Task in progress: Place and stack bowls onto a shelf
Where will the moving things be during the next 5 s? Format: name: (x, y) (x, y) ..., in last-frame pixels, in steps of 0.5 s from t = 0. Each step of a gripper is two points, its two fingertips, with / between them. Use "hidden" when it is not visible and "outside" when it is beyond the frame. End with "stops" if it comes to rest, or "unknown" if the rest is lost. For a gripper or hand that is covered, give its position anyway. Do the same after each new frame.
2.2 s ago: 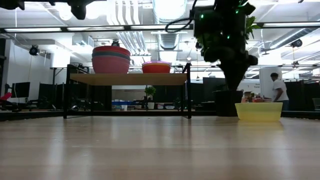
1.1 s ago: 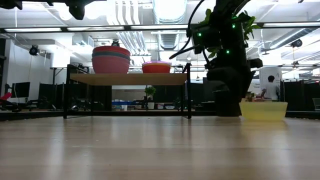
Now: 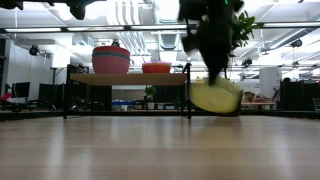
yellow bowl: (215, 96) (151, 19) (157, 31) (154, 43) (154, 55) (157, 60) (157, 64) stops
robot's right gripper: (212, 87)/(212, 87) (153, 20)/(153, 20) (155, 29)/(155, 29) (148, 41)/(148, 41) (155, 59)/(155, 59) (155, 60)/(155, 60) (154, 52)/(155, 52) (145, 50)/(145, 50) (147, 40)/(147, 40) (178, 19)/(178, 19) outside/(225, 2)

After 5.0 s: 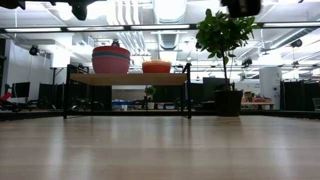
robot's right gripper: outside/(225, 2) (294, 20)/(305, 28) outside outside outside outside outside outside outside outside outside

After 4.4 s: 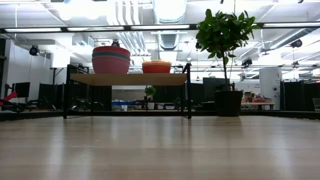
dark green bowl: hidden hidden (127, 14) (116, 37) (112, 45) (112, 46) (112, 51) stops
robot's left gripper: outside outside (127, 7)/(127, 7) (119, 34)/(119, 34) (119, 34)/(120, 34) (121, 28)/(123, 27) (126, 40)/(127, 40) (125, 16)/(125, 14) (100, 25)/(101, 25) (105, 42)/(107, 42) (117, 22)/(117, 21)

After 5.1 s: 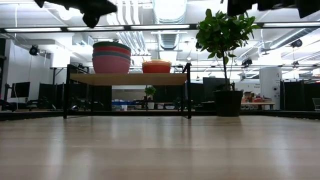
robot's left gripper: (116, 12)/(116, 10) (98, 11)/(97, 9) (81, 20)/(79, 18) (75, 28)/(73, 26) (74, 30)/(72, 28) (75, 32)/(73, 30) (78, 35)/(77, 33) (80, 38)/(78, 36) (80, 40)/(79, 38) stops
robot's right gripper: outside (225, 19)/(221, 21) (232, 30)/(229, 32) (236, 36)/(233, 37) (237, 36)/(234, 37) (241, 42)/(238, 43) (251, 44)/(248, 46) (258, 37)/(255, 38) (250, 40)/(249, 41) (246, 50)/(245, 51) (256, 39)/(254, 40)

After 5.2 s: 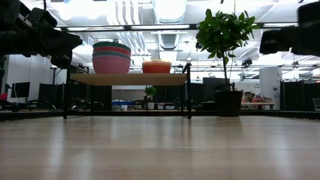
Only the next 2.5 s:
robot's right gripper: (280, 37)/(276, 38) (267, 40)/(264, 41) stops

